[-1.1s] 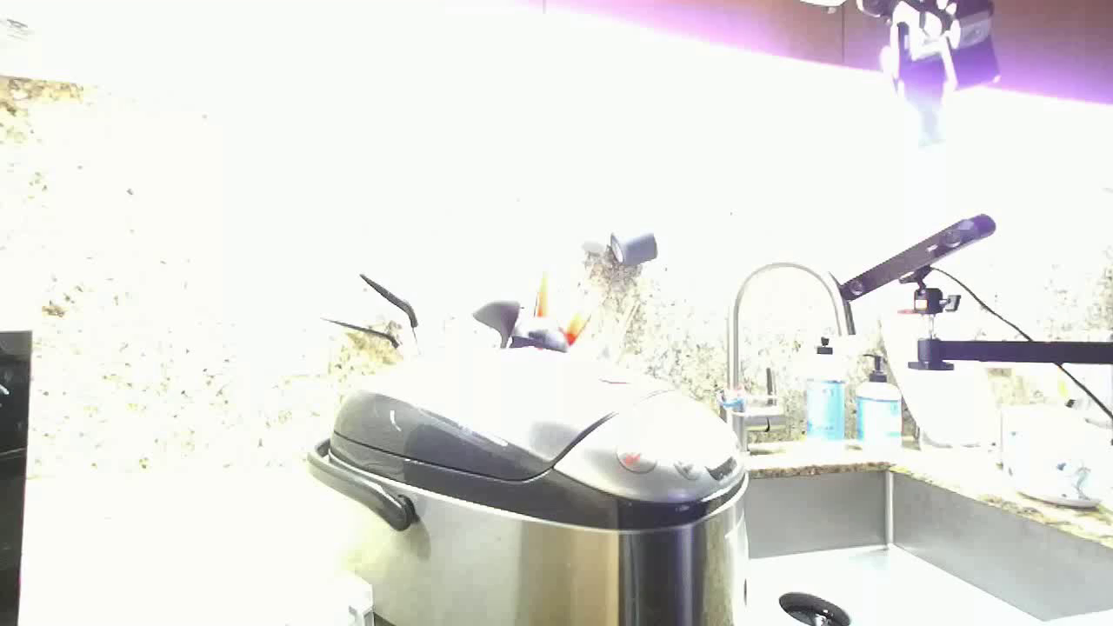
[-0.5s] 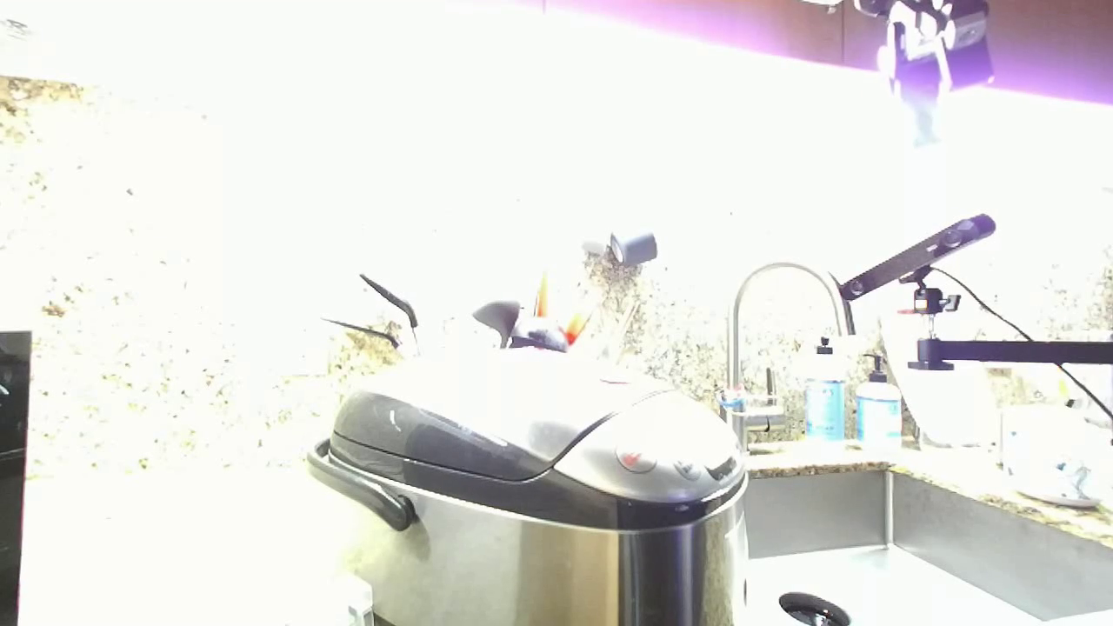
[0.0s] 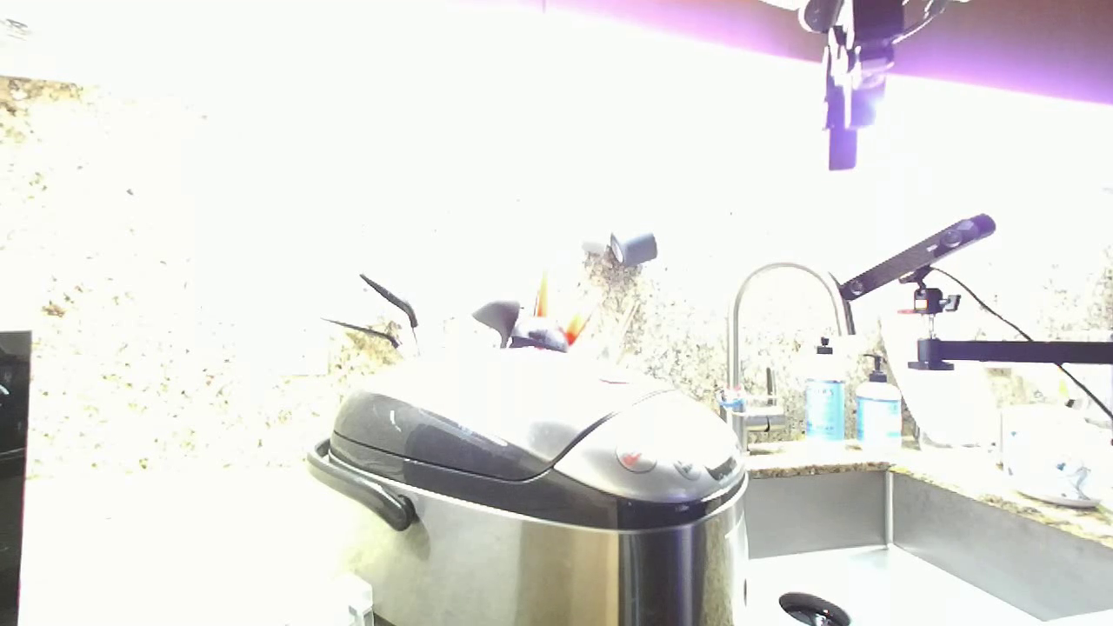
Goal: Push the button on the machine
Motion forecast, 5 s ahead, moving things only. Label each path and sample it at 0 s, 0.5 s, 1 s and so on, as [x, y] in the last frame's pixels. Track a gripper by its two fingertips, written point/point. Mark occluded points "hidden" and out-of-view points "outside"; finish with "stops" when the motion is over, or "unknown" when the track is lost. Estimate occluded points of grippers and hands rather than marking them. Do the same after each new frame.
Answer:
gripper: [848, 164]/[867, 124] [785, 203]/[790, 181] [792, 239]/[795, 233] [805, 249]/[805, 249] [804, 258]/[804, 257] [778, 298]/[778, 298] [743, 329]/[743, 329] [733, 352]/[733, 352] [730, 380]/[730, 380] [735, 397]/[735, 397] [723, 401]/[723, 401]

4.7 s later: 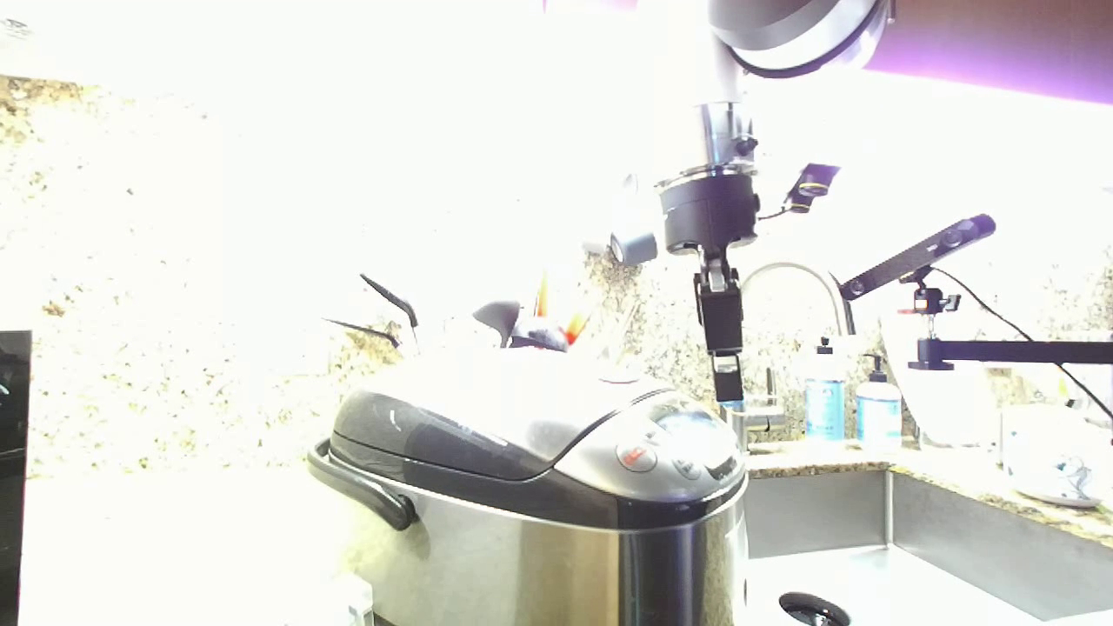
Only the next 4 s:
gripper: [732, 398]/[732, 399] [718, 403]/[718, 403] [719, 402]/[719, 403] [725, 407]/[725, 407] [723, 401]/[723, 401] [714, 366]/[714, 367] [722, 368]/[722, 368] [733, 374]/[733, 374] [732, 369]/[732, 369]

